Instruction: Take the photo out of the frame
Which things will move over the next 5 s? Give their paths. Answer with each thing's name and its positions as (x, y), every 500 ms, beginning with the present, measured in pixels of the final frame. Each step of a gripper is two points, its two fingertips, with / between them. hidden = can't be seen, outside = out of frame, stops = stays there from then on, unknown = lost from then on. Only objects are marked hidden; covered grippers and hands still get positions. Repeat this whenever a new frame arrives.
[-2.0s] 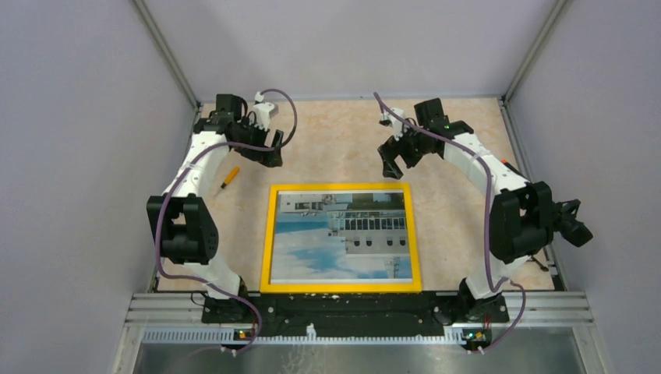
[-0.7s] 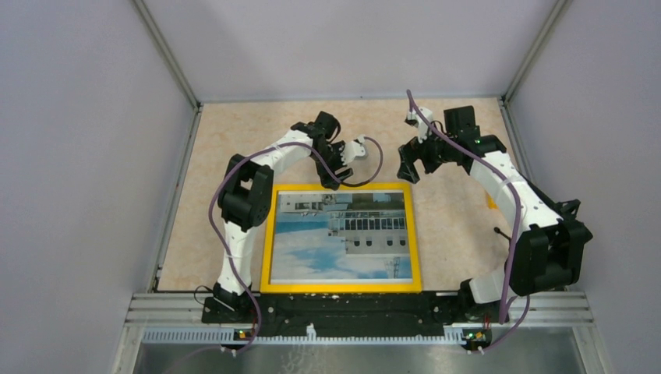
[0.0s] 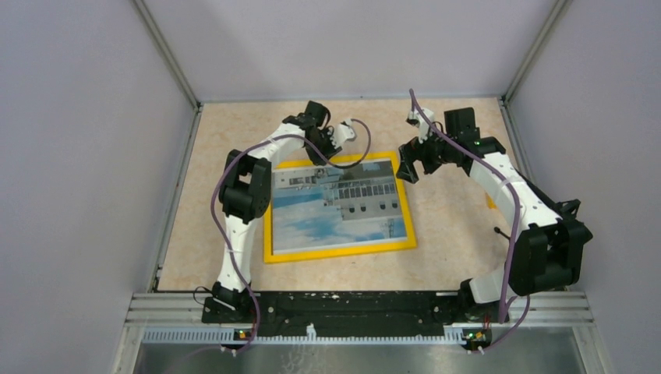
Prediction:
yellow picture frame with photo: (336, 205) (328, 176) (327, 173) (327, 173) (327, 173) (328, 171) (324, 170) (320, 168) (318, 166) (318, 166) (320, 160)
robot's left gripper: (321, 159)/(324, 164) (304, 123)/(314, 138) (332, 176)/(338, 199) (326, 203)/(331, 222) (329, 214)/(330, 218) (332, 210)/(333, 210) (329, 210)/(329, 210) (321, 194)/(326, 209) (321, 182)/(328, 209) (315, 182)/(320, 199) (325, 181)/(333, 209)
robot's right gripper: (398, 174)/(418, 159) (394, 178)/(414, 165) (389, 173)/(411, 165) (391, 170)/(412, 165) (391, 169)/(413, 167) (391, 170)/(410, 175) (385, 174)/(399, 185) (388, 175)/(389, 176) (388, 174)/(390, 177) (388, 173)/(389, 176) (391, 166)/(394, 168)

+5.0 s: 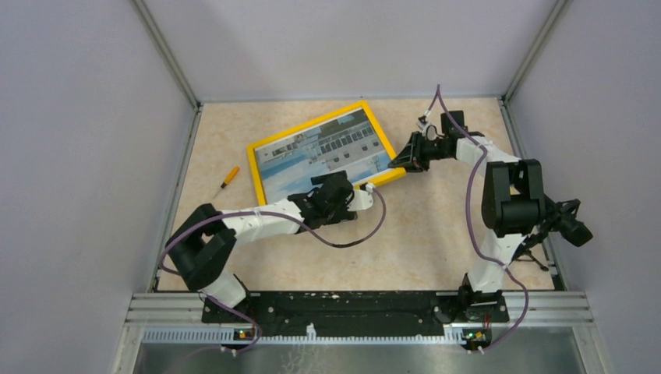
yellow picture frame with photo: (320, 160) (328, 170) (330, 181) (332, 195) (342, 204) (342, 204) (342, 203) (344, 198) (342, 190) (354, 169) (354, 169)
robot's left gripper: (324, 180)/(331, 207) (319, 147)/(331, 173) (295, 139)/(310, 151) (293, 164)/(303, 171) (286, 194)/(302, 201) (274, 166)/(288, 176) (270, 191)/(273, 195) (290, 224)/(291, 232) (333, 239)/(333, 255) (364, 220)/(364, 241) (333, 186)/(335, 209)
robot's right gripper: (391, 168)/(393, 170) (399, 178)/(402, 178) (401, 187)/(405, 186) (399, 162)/(403, 160) (383, 136)/(402, 127) (405, 191)/(419, 186) (411, 195)/(419, 192) (391, 164)/(397, 162) (345, 149)/(351, 143) (321, 169)/(329, 162) (348, 138)/(367, 129)

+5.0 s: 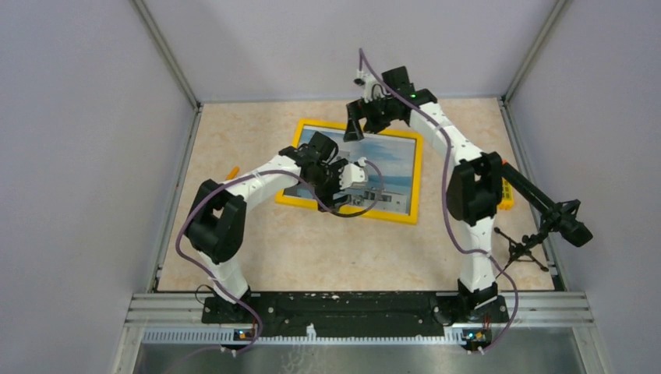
yellow picture frame with photo: (354, 169) (354, 170) (350, 181) (349, 181) (336, 177) (325, 174) (327, 177) (324, 177) (321, 172) (319, 164) (335, 144)
robot's left gripper: (337, 188)/(338, 211) (324, 198)/(323, 212) (323, 218)/(322, 233) (341, 213)/(341, 229) (340, 221)/(340, 221) (330, 212)/(330, 213) (331, 214)/(332, 215) (328, 218)/(329, 220) (327, 216)/(327, 218) (331, 183)/(340, 211) (304, 133)/(325, 156)
robot's right gripper: (344, 140)/(362, 131) (378, 165)/(400, 160) (390, 168)/(412, 165) (396, 170)/(420, 169) (403, 174)/(424, 178) (393, 176)/(410, 184) (387, 180)/(400, 192) (384, 184)/(392, 192) (386, 182)/(388, 185) (382, 168)/(384, 170) (392, 134)/(395, 135)

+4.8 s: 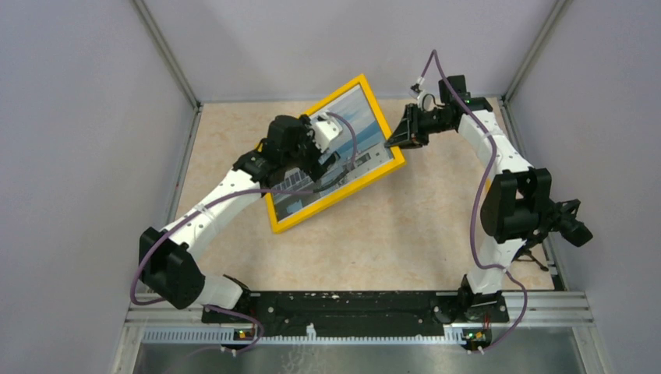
yellow picture frame with photo: (324, 154) (351, 131) (351, 121) (344, 115) (335, 120) (325, 131) (317, 141) (327, 166) (337, 199) (338, 211) (336, 211)
robot's left gripper: (311, 141)/(330, 165) (294, 129)/(317, 148) (292, 126)/(311, 129) (270, 91)/(283, 83) (268, 82)/(282, 69) (269, 105)/(281, 83) (272, 130)/(275, 121) (274, 163)/(277, 159) (285, 195)/(287, 192) (281, 193)/(287, 188) (258, 168)/(277, 167)
robot's right gripper: (387, 146)/(390, 147) (404, 108)/(408, 108) (401, 74)/(406, 71) (367, 86)/(372, 80) (346, 100)/(351, 94) (323, 130)/(326, 124) (316, 163)/(319, 152) (335, 172)/(348, 137) (361, 173)/(376, 147) (372, 183)/(388, 161) (369, 185)/(385, 166)

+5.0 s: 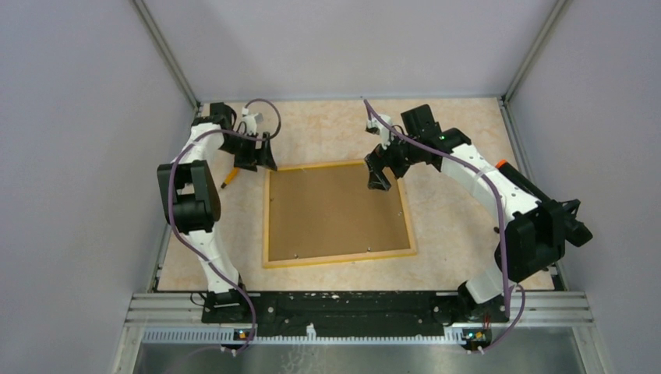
orange-handled screwdriver: (227, 181) (227, 181) (227, 181) (236, 174) (258, 111) (288, 84) (304, 96) (315, 121) (328, 149) (327, 159) (322, 162)
robot's left gripper: (259, 170)/(277, 169) (223, 151)/(246, 160) (226, 168)/(239, 179) (235, 178)/(240, 182) (265, 113)/(265, 113) (284, 63)/(284, 63) (304, 88)/(304, 88) (298, 97)/(302, 97) (303, 129)/(310, 133) (316, 163)/(320, 161) (325, 168)/(327, 166)
robot's right gripper: (369, 185)/(385, 165) (369, 180)/(385, 160) (371, 176)/(388, 158) (371, 177)/(388, 159) (350, 145)/(366, 130) (320, 120)/(333, 107) (303, 118)/(311, 112) (313, 125)/(313, 125) (336, 151)/(336, 150) (336, 165)/(336, 164) (334, 166)/(334, 165)

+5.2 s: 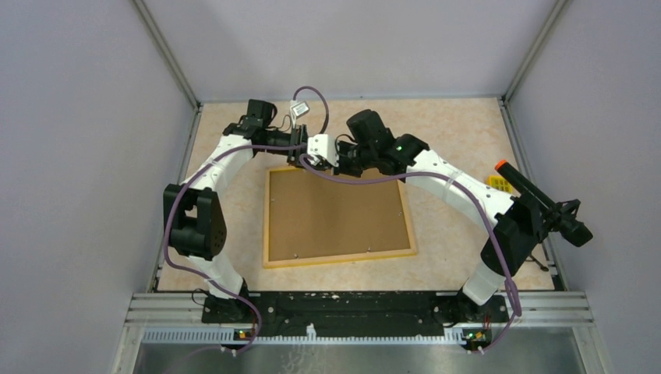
orange-handled screwdriver: (320, 163) (318, 164) (299, 164) hidden hidden hidden hidden hidden hidden hidden hidden
robot's left gripper: (326, 167)/(328, 166) (322, 166)/(324, 166) (280, 175)/(283, 176) (261, 178)/(265, 180) (261, 177)/(264, 180) (268, 182)/(271, 185) (272, 184)/(274, 187) (272, 185)/(275, 189) (273, 189)/(275, 193) (273, 196)/(275, 200) (273, 198)/(275, 202)
robot's right gripper: (333, 167)/(333, 166) (335, 178)/(337, 159) (357, 167)/(369, 142) (346, 173)/(359, 153) (345, 171)/(354, 155) (362, 173)/(363, 170) stops

